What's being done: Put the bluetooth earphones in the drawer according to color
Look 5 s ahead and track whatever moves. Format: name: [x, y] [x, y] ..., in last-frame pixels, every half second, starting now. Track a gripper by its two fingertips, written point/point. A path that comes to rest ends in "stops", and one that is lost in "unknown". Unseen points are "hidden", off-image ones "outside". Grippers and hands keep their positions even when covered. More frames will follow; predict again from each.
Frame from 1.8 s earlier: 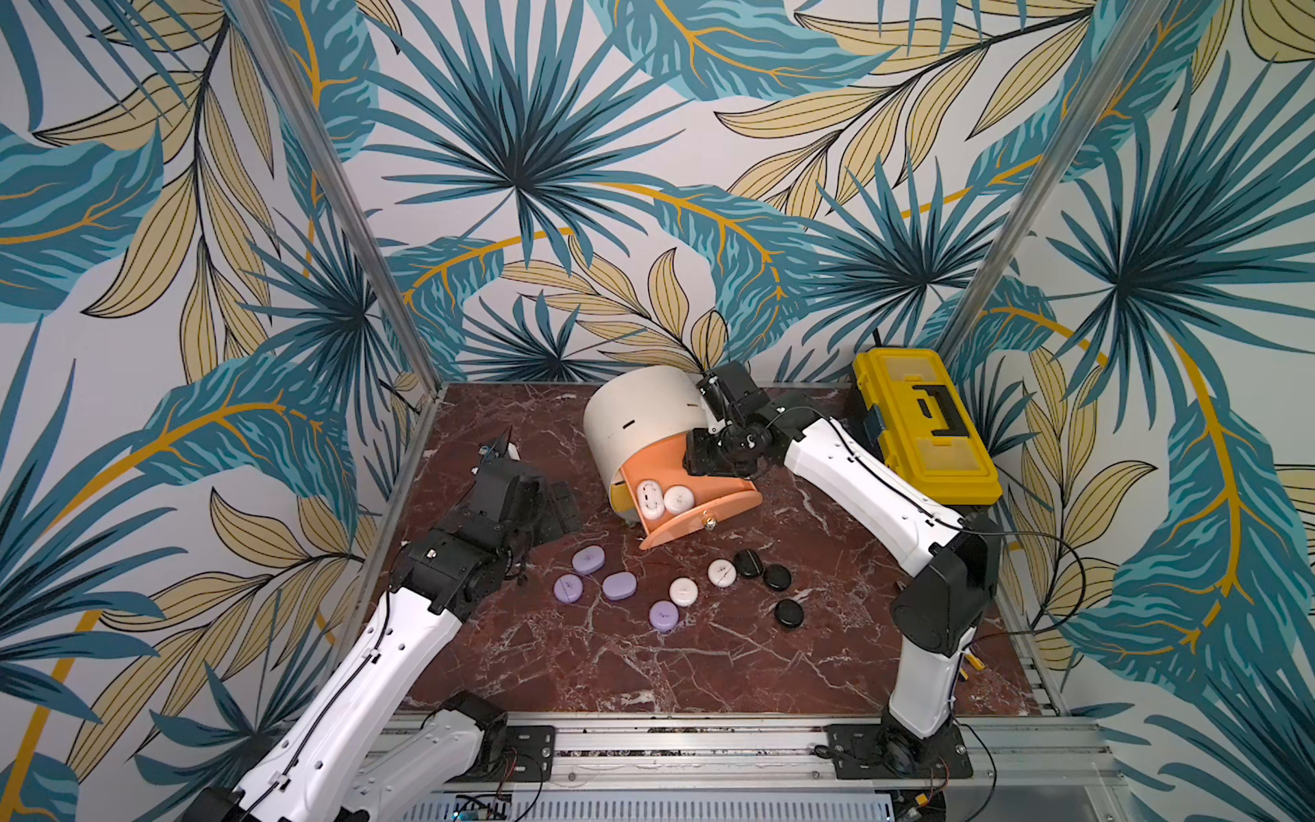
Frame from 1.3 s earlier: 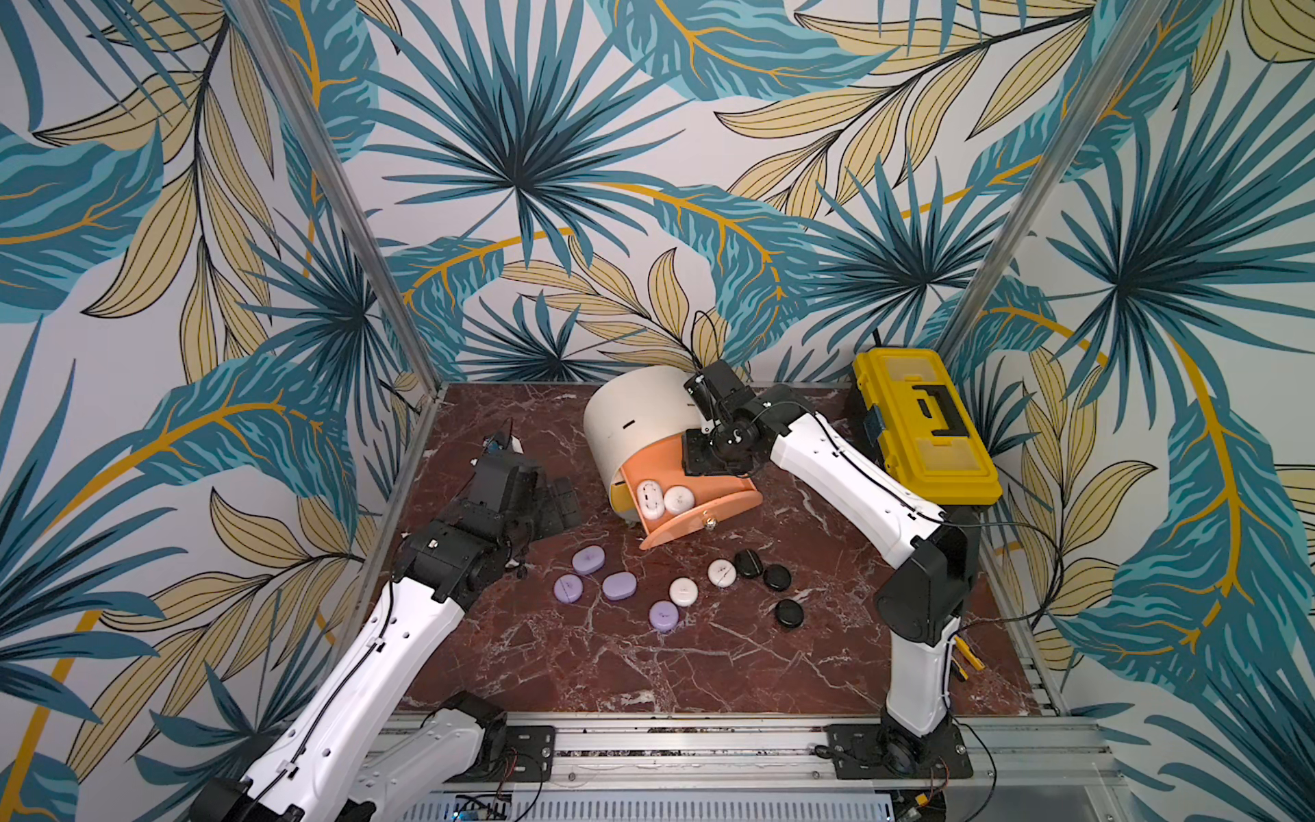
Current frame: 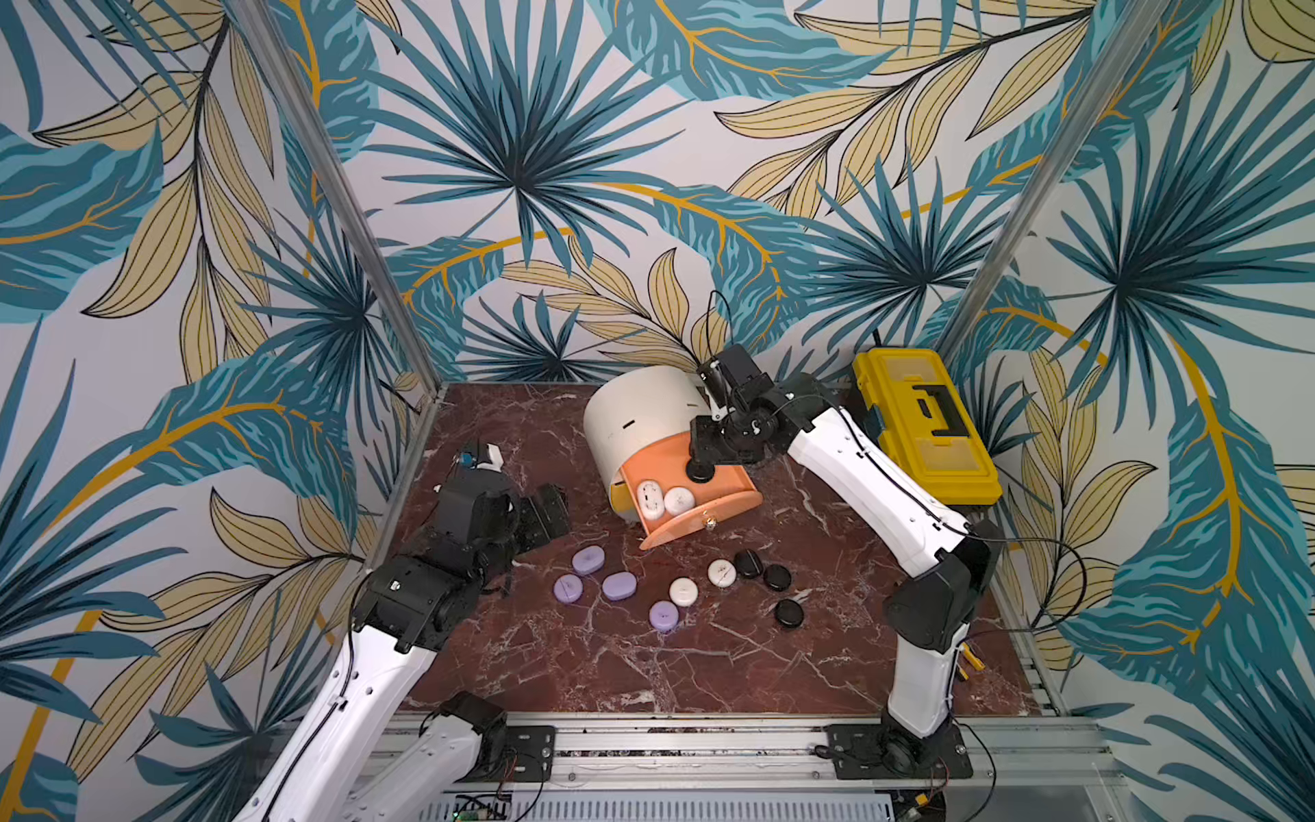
black round earphone case: [701, 469] [701, 469] [702, 469] hidden hidden hidden hidden hidden hidden hidden [810, 582]
left gripper: [569, 524]/[557, 491] [569, 528]/[559, 493] [569, 530]/[559, 495] [571, 536]/[559, 501] [606, 596]/[598, 561] [631, 635]/[602, 612] [659, 632]/[602, 612] [671, 627]/[600, 610] [658, 620]/[585, 610] [638, 617]/[564, 614] [618, 613]/[543, 618]
right gripper: [692, 456]/[694, 425] [688, 471]/[686, 440] [690, 471]/[688, 440] [707, 454]/[709, 419] [808, 526]/[808, 493] [808, 602]/[810, 575] [790, 588]/[792, 560] [765, 596]/[769, 566] [742, 603]/[745, 571] [726, 603]/[727, 571] [710, 604]/[708, 571]

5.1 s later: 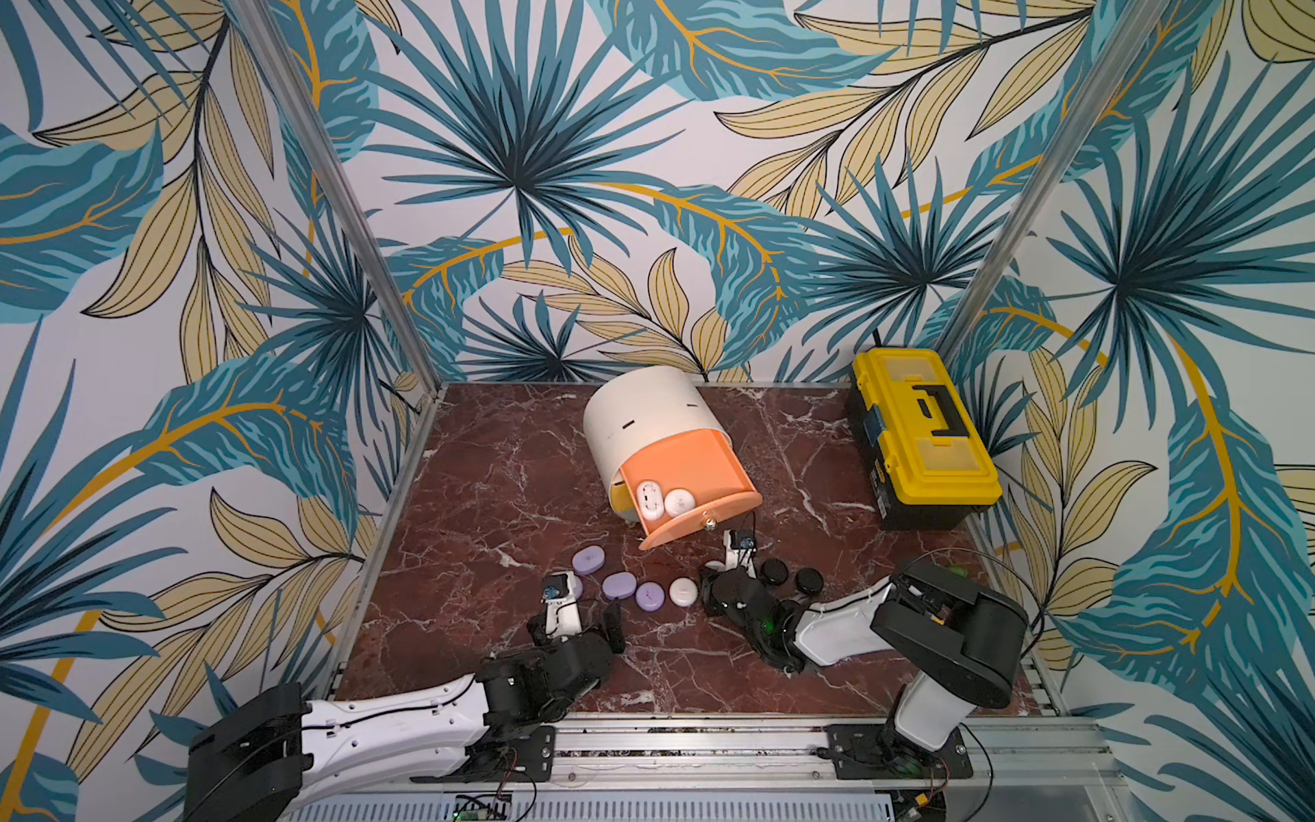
left gripper: [614, 612]/[538, 619] [614, 612]/[538, 619] [614, 612]/[538, 619] [614, 612]/[538, 619] [616, 612]/[540, 619] [617, 613]/[541, 619] [618, 614]/[542, 619] [618, 613]/[542, 619] [618, 612]/[542, 619] [626, 613]/[551, 617] [663, 616]/[591, 608]
right gripper: [707, 604]/[705, 571] [729, 613]/[729, 585] [737, 616]/[737, 590] [742, 619]/[742, 592] [732, 610]/[732, 582] [752, 583]/[752, 553] [773, 556]/[773, 525] [745, 501]/[745, 473] [700, 468]/[699, 442] [688, 468]/[684, 441] [729, 486]/[724, 457]

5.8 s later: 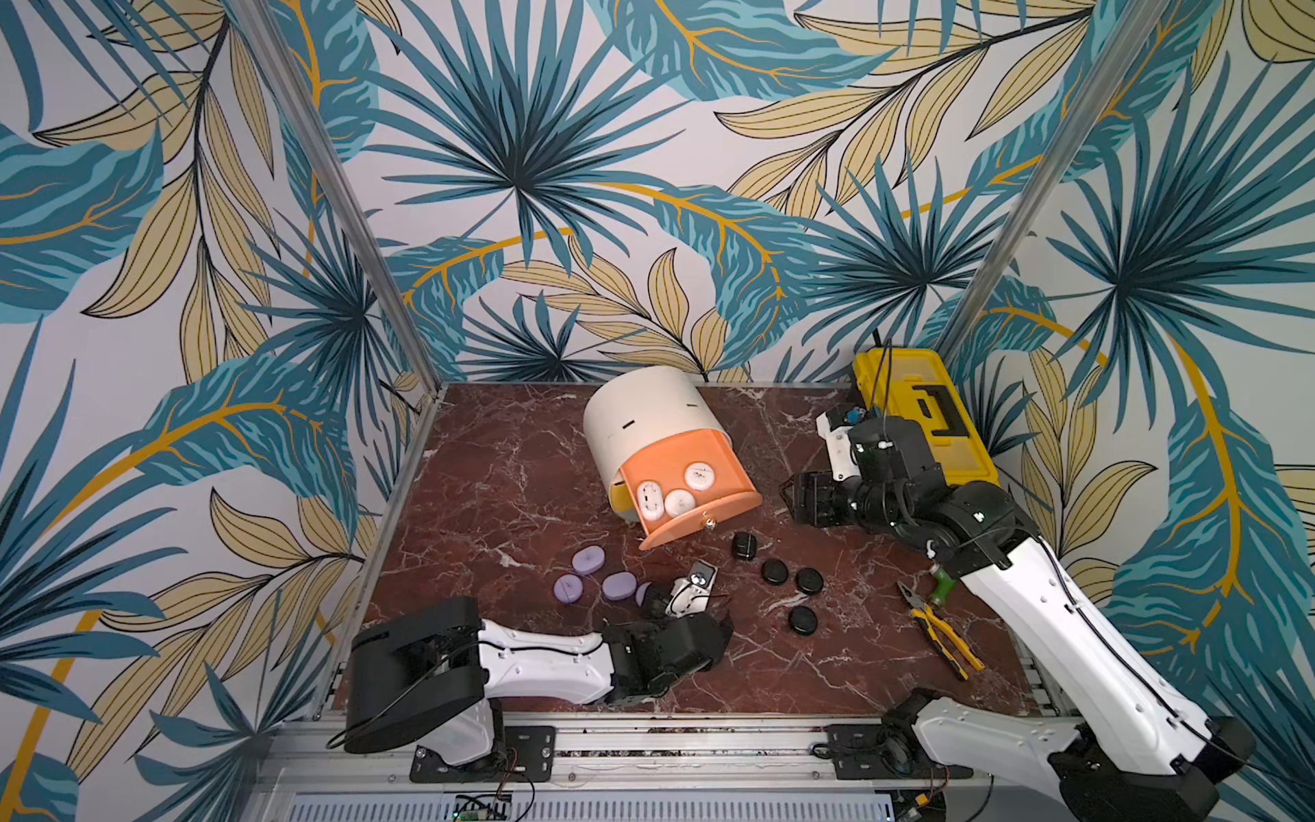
left gripper: [723, 621]/[655, 594] [715, 621]/[650, 595] [707, 622]/[644, 597] [701, 622]/[638, 598] [701, 620]/[634, 597] [701, 618]/[641, 592] [707, 621]/[651, 593] [727, 633]/[672, 600] [721, 623]/[682, 592] [725, 629]/[688, 600] [733, 611]/[700, 584]
right gripper: [793, 516]/[787, 483] [798, 529]/[794, 496] [803, 542]/[800, 509] [808, 554]/[805, 521] [811, 560]/[806, 526] [819, 568]/[810, 533] [823, 572]/[813, 537] [828, 577]/[818, 543] stops

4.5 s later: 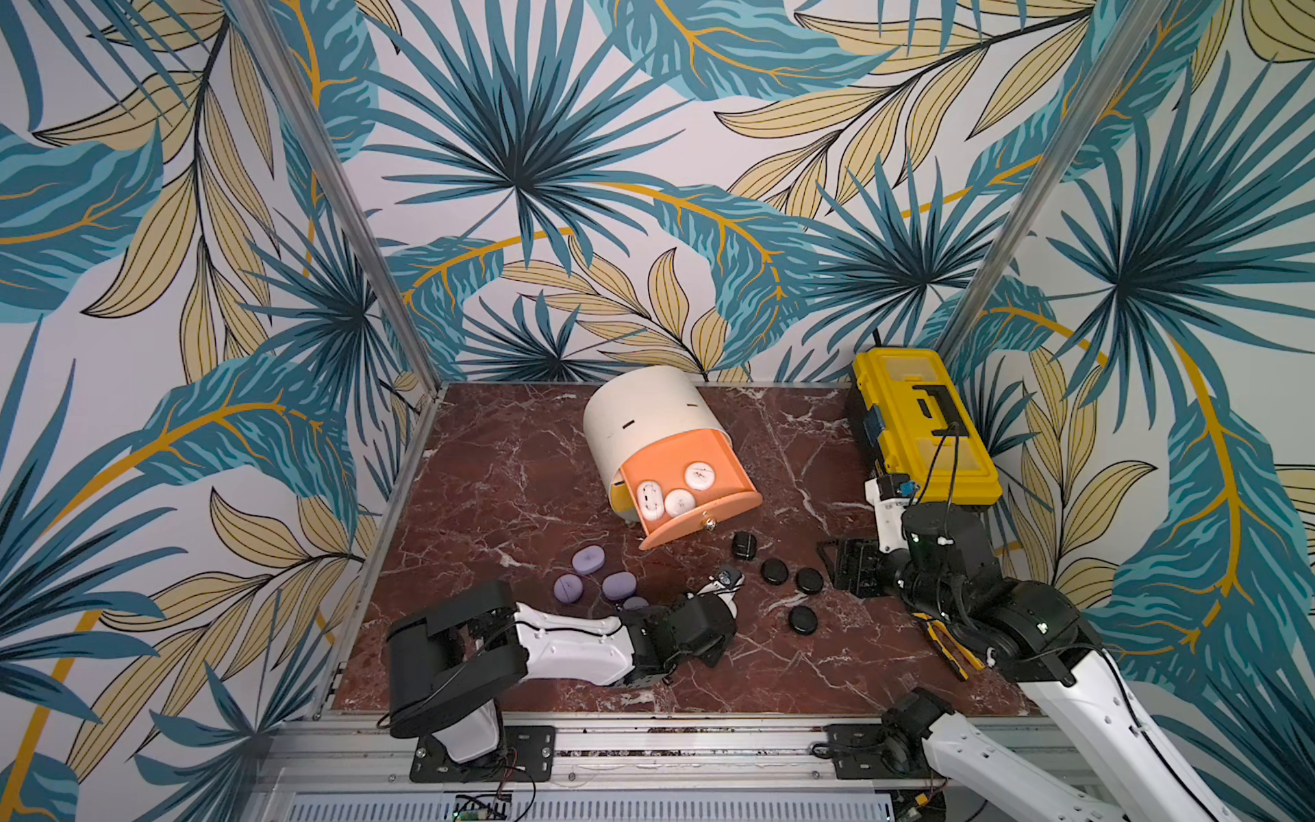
left gripper: [725, 629]/[688, 600] [733, 611]/[700, 584] [717, 534]/[693, 518] [698, 485]/[679, 471] [697, 483]/[676, 471] [698, 482]/[673, 470] [704, 475]/[678, 459] [692, 449]/[693, 417] [670, 413]/[675, 379] stops
right gripper: [832, 582]/[822, 545] [832, 582]/[824, 545] [832, 582]/[824, 545] [829, 584]/[821, 549] [826, 586]/[818, 551] [824, 588]/[815, 554] [815, 589]/[807, 557] [785, 585]/[775, 561] [748, 575]/[739, 557] [722, 553]/[716, 536] [703, 524]/[697, 510]

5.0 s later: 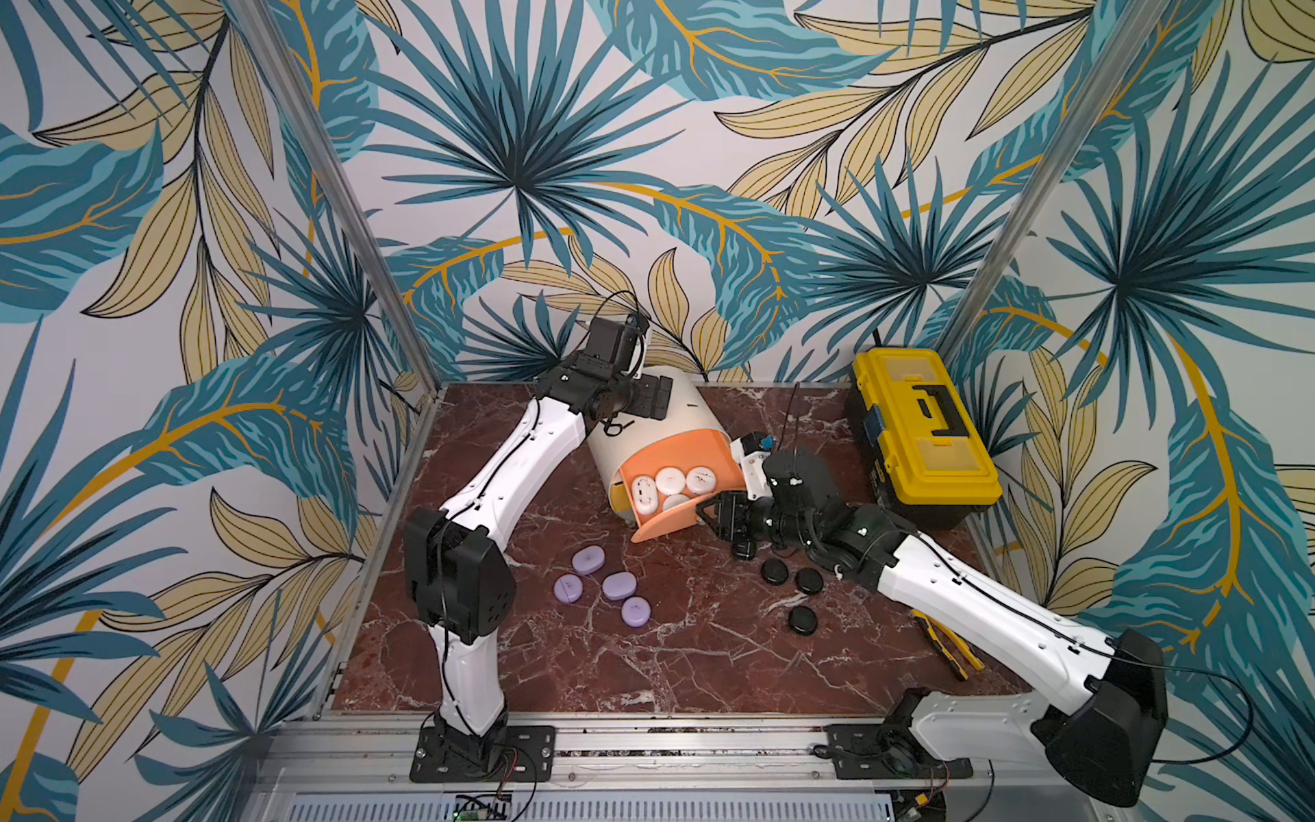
orange drawer: [684, 485] [677, 469] [674, 462] [672, 459] [662, 441] [657, 432] stops
left gripper: [666, 415]/[672, 380] [665, 416]/[670, 382] [660, 414]/[667, 380] [648, 400]/[654, 370] [650, 399]/[656, 368] [650, 401]/[657, 370] [650, 411]/[656, 378] [650, 440]/[657, 406] [651, 469]/[659, 434] [649, 480]/[657, 446] [647, 481]/[655, 446]
right gripper: [703, 524]/[697, 510] [697, 499]/[692, 485] [704, 500]/[698, 485] [699, 506]/[693, 490] [683, 478]/[678, 461] [680, 477]/[675, 460] [685, 491]/[679, 472] [680, 488]/[674, 471] stops

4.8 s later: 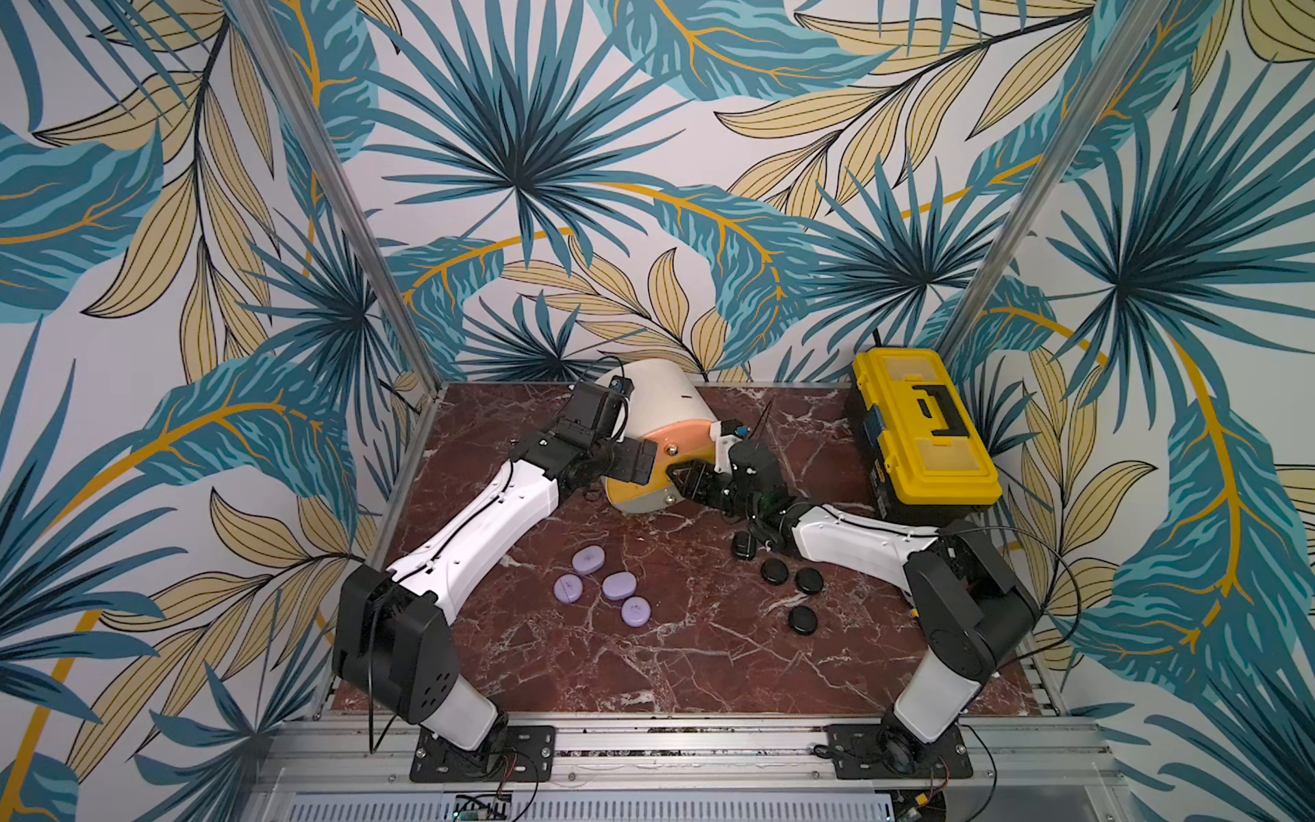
yellow drawer: [657, 452] [657, 452] [657, 451] [657, 450] [659, 455] [669, 473] [681, 489] [688, 497] stops
left gripper: [647, 481]/[655, 446] [647, 481]/[655, 446] [646, 480]/[654, 446] [645, 479]/[653, 446] [645, 479]/[653, 446] [644, 480]/[652, 446] [642, 482]/[650, 447] [641, 483]/[649, 448] [635, 478]/[642, 441] [614, 513]/[620, 474] [590, 569]/[596, 530]
right gripper: [674, 485]/[668, 469] [674, 485]/[668, 469] [671, 488]/[665, 471] [670, 488]/[664, 472] [674, 492]/[668, 477] [688, 513]/[683, 500] [703, 535]/[699, 522] [711, 543]/[706, 531] [714, 547]/[709, 533] [734, 566]/[728, 546] [762, 592]/[756, 563]

